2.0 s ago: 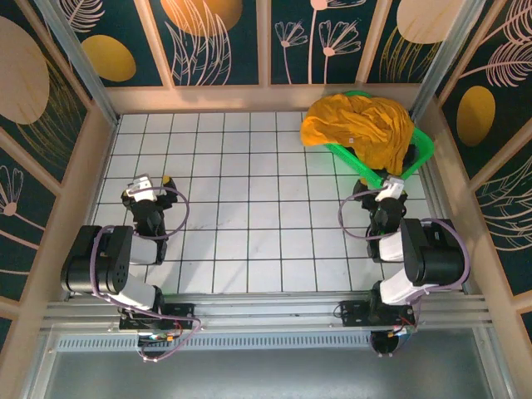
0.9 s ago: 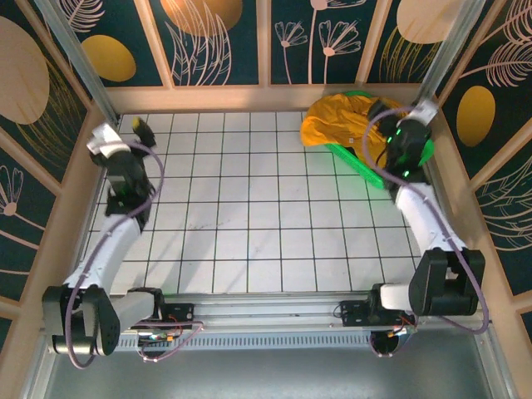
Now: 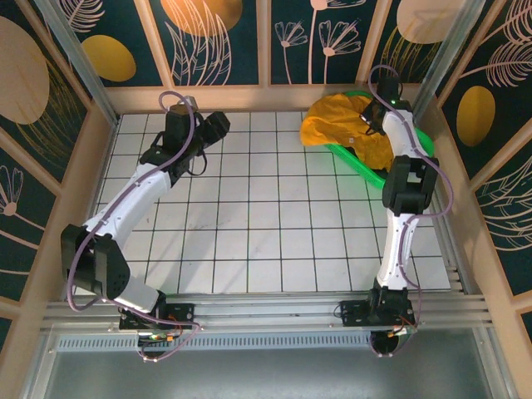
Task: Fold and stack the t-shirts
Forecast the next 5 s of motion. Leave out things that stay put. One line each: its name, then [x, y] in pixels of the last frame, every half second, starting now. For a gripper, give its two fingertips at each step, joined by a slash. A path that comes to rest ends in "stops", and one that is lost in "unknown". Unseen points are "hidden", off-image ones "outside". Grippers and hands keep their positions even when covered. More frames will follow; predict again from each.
orange t-shirt: [363, 129] [375, 112] [319, 114] [236, 181] [236, 183] [236, 184] [236, 184] [228, 187] [242, 208] [246, 199] [247, 196]
robot's left gripper: [207, 129]/[223, 119] [206, 127]/[220, 118] [185, 133]/[200, 124] [159, 158]/[178, 145] [192, 231]/[211, 221] [184, 230]/[198, 219] [186, 222]/[186, 222] [169, 217]/[169, 217] [148, 215]/[148, 215] stops
robot's right gripper: [372, 121]/[373, 122] [388, 68]/[389, 68] [281, 67]/[281, 67] [189, 168]/[204, 164] [295, 175]/[310, 177] [299, 182]/[313, 183] [299, 189]/[313, 191] [302, 192]/[302, 192] [299, 175]/[299, 175] [311, 114]/[313, 115] [327, 166]/[339, 173]

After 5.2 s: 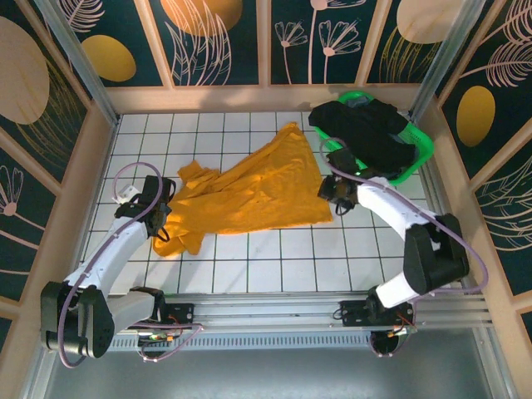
orange t-shirt: [247, 196] [245, 190] [239, 173] [225, 139] [216, 138] [207, 136] [202, 151] [198, 166] [195, 176] stops
robot's left gripper: [147, 215]/[147, 215] [150, 215]/[150, 215] [154, 169]/[154, 169] [92, 122]/[92, 122] [100, 97]/[100, 97] [62, 36]/[62, 36] [104, 176]/[112, 166] [145, 241]/[157, 227] [161, 272]/[169, 259] [162, 268]/[162, 268] [162, 254]/[162, 254]
robot's right gripper: [326, 193]/[340, 199] [323, 212]/[332, 215] [323, 155]/[323, 155] [361, 78]/[361, 78] [328, 61]/[328, 61] [312, 35]/[312, 35] [322, 145]/[327, 149] [315, 184]/[327, 192] [303, 190]/[316, 196] [312, 186]/[324, 193] [304, 189]/[313, 193]

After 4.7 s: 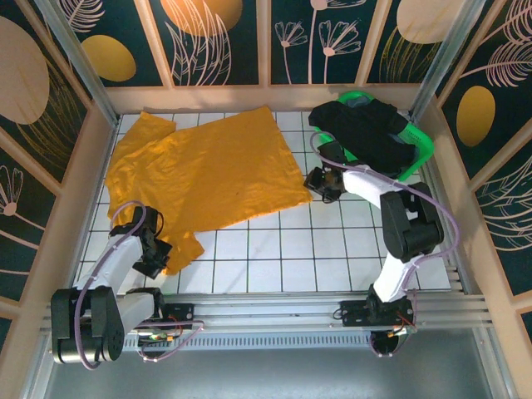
orange t-shirt: [197, 176] [197, 176] [203, 178] [230, 186] [230, 183] [228, 171] stops
robot's left gripper: [162, 266]/[162, 266] [162, 252]/[162, 252] [163, 247]/[163, 247] [166, 253]/[166, 253] [153, 229]/[153, 229] [151, 198]/[151, 198] [150, 184]/[150, 184] [151, 184]/[152, 183] [135, 188]/[149, 177] [133, 232]/[143, 219] [138, 229]/[145, 219]
robot's right gripper: [310, 185]/[320, 192] [305, 191]/[313, 195] [316, 192]/[316, 192] [337, 220]/[337, 220] [328, 199]/[328, 199] [324, 177]/[324, 177] [322, 170]/[322, 170] [322, 166]/[322, 166] [323, 162]/[335, 169] [324, 187]/[336, 193] [323, 187]/[333, 193]

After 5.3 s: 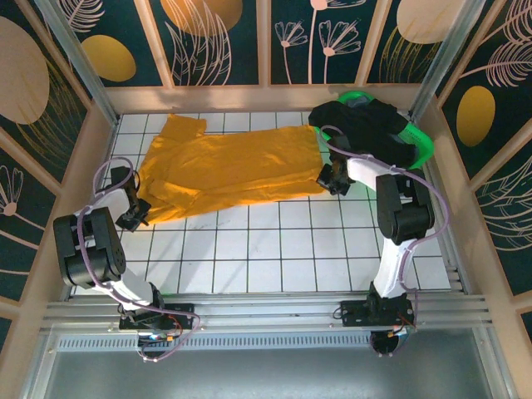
orange t-shirt: [226, 169] [229, 172] [237, 193] [238, 202] stops
robot's left gripper: [135, 223]/[137, 220] [130, 220]/[130, 220] [130, 240]/[130, 240] [120, 243]/[130, 228] [164, 229]/[170, 218] [174, 234]/[180, 223] [177, 235]/[183, 224] [181, 239]/[187, 229] [184, 244]/[189, 236] [185, 238]/[188, 232] [191, 239]/[194, 234]
robot's right gripper: [326, 187]/[327, 188] [333, 193]/[333, 193] [341, 225]/[341, 225] [343, 228]/[352, 233] [335, 216]/[340, 220] [331, 220]/[338, 226] [331, 217]/[334, 220] [331, 213]/[333, 215] stops

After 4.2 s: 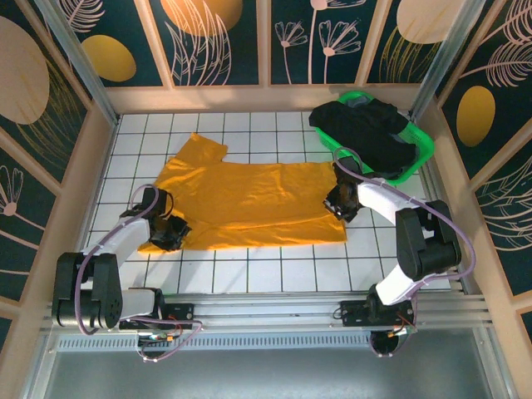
robot's left gripper: [185, 240]/[188, 235] [186, 240]/[190, 232] [191, 237]/[191, 237] [190, 201]/[190, 201] [194, 192]/[199, 187] [175, 182]/[185, 175] [185, 193]/[191, 187] [194, 200]/[202, 197] [197, 197]/[205, 195] [199, 196]/[203, 194] [201, 195]/[203, 194]
robot's right gripper: [332, 211]/[334, 213] [332, 211]/[334, 213] [333, 211]/[335, 213] [332, 206]/[334, 208] [328, 194]/[334, 201] [322, 199]/[324, 200] [328, 209]/[329, 210] [305, 180]/[313, 186] [303, 182]/[310, 187] stops

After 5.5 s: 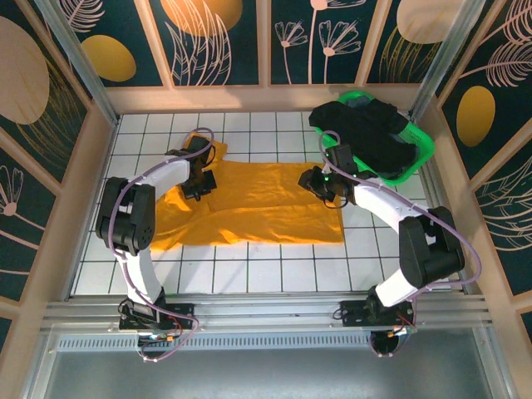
orange t-shirt: [237, 200] [237, 200] [237, 200] [237, 200] [235, 202] [232, 211] [233, 220] stops
robot's left gripper: [204, 193]/[204, 193] [208, 194]/[208, 194] [211, 192]/[211, 191] [186, 201]/[197, 195] [159, 227]/[165, 220] [149, 239]/[155, 232] [149, 174]/[157, 165] [176, 135]/[185, 128] [187, 145]/[198, 139] [191, 147]/[193, 146] [191, 152]/[191, 152]
robot's right gripper: [301, 183]/[307, 188] [300, 184]/[307, 188] [300, 185]/[307, 189] [311, 208]/[318, 212] [318, 223]/[324, 226] [314, 240]/[321, 243] [310, 193]/[322, 199] [304, 162]/[315, 168] [312, 161]/[323, 168] [315, 167]/[326, 174] [329, 173]/[338, 181]

